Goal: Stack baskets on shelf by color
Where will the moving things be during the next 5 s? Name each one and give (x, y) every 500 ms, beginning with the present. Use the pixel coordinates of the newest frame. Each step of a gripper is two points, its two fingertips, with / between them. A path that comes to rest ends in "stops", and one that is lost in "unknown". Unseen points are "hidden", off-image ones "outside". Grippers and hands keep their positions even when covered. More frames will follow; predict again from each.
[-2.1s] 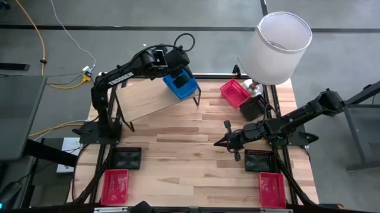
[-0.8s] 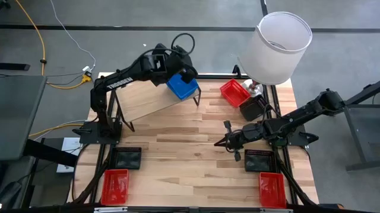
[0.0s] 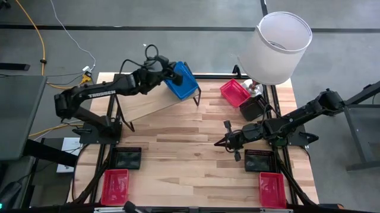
robot's left gripper: (175, 62)/(175, 62) (175, 64)/(175, 64) (174, 66)/(174, 66) (176, 71)/(176, 71) (162, 87)/(162, 87) (164, 84)/(164, 84) (168, 79)/(168, 79) (170, 82)/(170, 82) (172, 105)/(172, 105) (170, 131)/(170, 131) (170, 131)/(170, 131)
robot's right gripper: (214, 145)/(214, 145) (214, 145)/(214, 145) (214, 145)/(214, 145) (214, 145)/(214, 145) (214, 145)/(214, 145) (214, 145)/(214, 145) (214, 145)/(214, 145) (214, 145)/(214, 145) (214, 145)/(214, 145) (212, 144)/(212, 144) (231, 126)/(234, 121)

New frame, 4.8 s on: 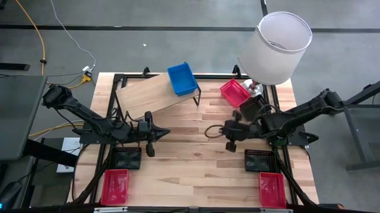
black plastic basket: (254, 108) (254, 108) (254, 108) (254, 108) (244, 119) (206, 153) (172, 133) (165, 108) (159, 95) (159, 92) (160, 91)
robot's left gripper: (170, 131)/(170, 131) (170, 131)/(170, 131) (170, 133)/(170, 133) (170, 134)/(170, 134) (170, 134)/(170, 134) (164, 142)/(164, 142) (147, 158)/(147, 158) (142, 160)/(142, 160) stops
robot's right gripper: (219, 132)/(219, 130) (242, 119)/(248, 114) (241, 115)/(247, 111) (241, 117)/(246, 114) (243, 125)/(243, 125) (216, 171)/(216, 171) (184, 144)/(184, 144) (174, 112)/(174, 112) (170, 106)/(170, 106) (171, 104)/(171, 104) (171, 102)/(171, 102)

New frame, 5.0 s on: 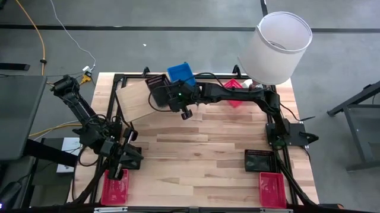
black plastic basket: (260, 161) (260, 161) (260, 161) (260, 161) (260, 161) (260, 161) (260, 161) (260, 161) (260, 161) (254, 157) (224, 151)
robot's right gripper: (171, 102)/(171, 102) (172, 102)/(171, 97) (174, 103)/(172, 97) (204, 128)/(202, 122) (237, 151)/(236, 145) (245, 159)/(249, 156) (242, 161)/(247, 159) (241, 160)/(246, 158) (240, 160)/(245, 158) (244, 161)/(245, 160) (215, 172)/(215, 172)

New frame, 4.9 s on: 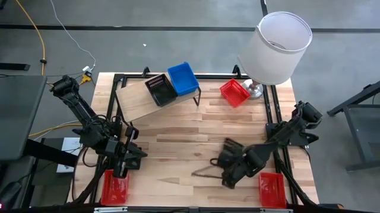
black plastic basket: (233, 155) (188, 134) (169, 101) (157, 88) (159, 86) (159, 86) (159, 86) (159, 88) stops
robot's right gripper: (224, 168)/(224, 168) (194, 150)/(194, 150) (174, 107)/(174, 107) (165, 103)/(165, 103) (166, 102)/(166, 102) (167, 100)/(167, 100) (169, 101)/(169, 101) (169, 99)/(169, 98) (170, 99)/(167, 93) (177, 99)/(175, 93) (210, 110)/(210, 109)

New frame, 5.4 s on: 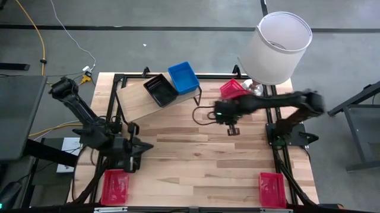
robot's left gripper: (154, 145)/(154, 145) (165, 106)/(165, 106) (147, 99)/(147, 99) (144, 93)/(144, 93) (147, 90)/(147, 90) (144, 90)/(144, 90) (144, 88)/(144, 88) (143, 83)/(143, 83) (140, 81)/(140, 81) (143, 83)/(143, 83) (146, 79)/(146, 79)
robot's right gripper: (225, 121)/(225, 121) (220, 129)/(220, 129) stops

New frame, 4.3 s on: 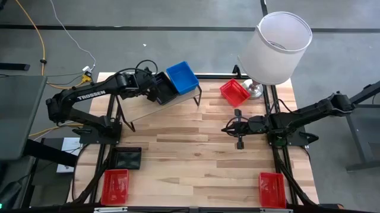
robot's left gripper: (143, 85)/(143, 85) (146, 81)/(146, 81) (144, 79)/(144, 79) (147, 93)/(147, 93) (156, 123)/(156, 123) (164, 163)/(164, 165) (163, 167)/(163, 174) (129, 150)/(133, 154) (112, 149)/(117, 152) (109, 152)/(114, 155) (111, 153)/(116, 155)

